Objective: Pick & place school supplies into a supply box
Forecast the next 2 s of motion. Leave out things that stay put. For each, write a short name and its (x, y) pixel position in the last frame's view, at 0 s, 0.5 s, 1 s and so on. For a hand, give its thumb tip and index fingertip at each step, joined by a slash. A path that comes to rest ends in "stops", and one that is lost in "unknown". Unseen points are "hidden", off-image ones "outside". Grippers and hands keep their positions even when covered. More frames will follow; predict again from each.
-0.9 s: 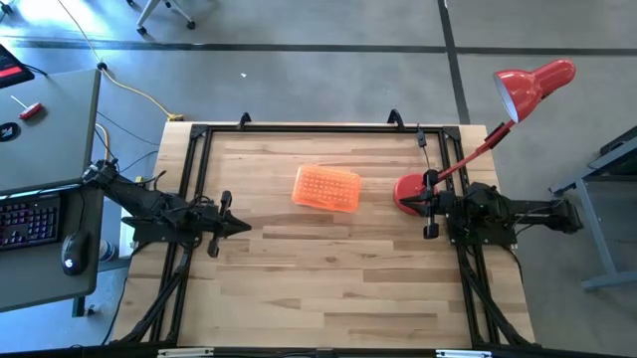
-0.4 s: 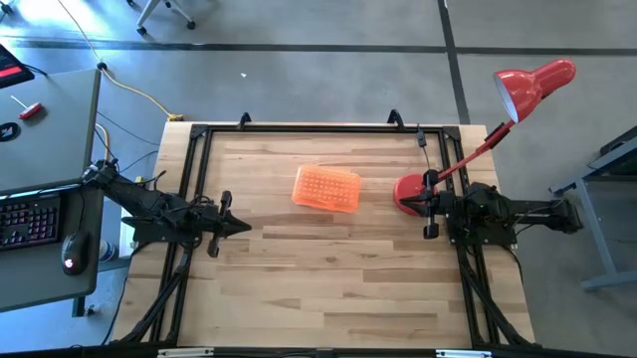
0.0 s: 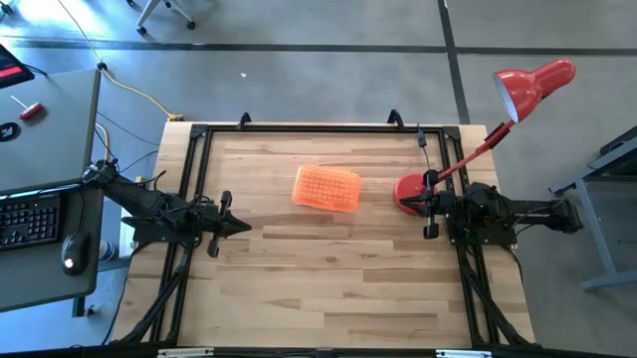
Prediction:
gloved hand: outside (0, 340)/(3, 314) (58, 251)/(67, 237) stops

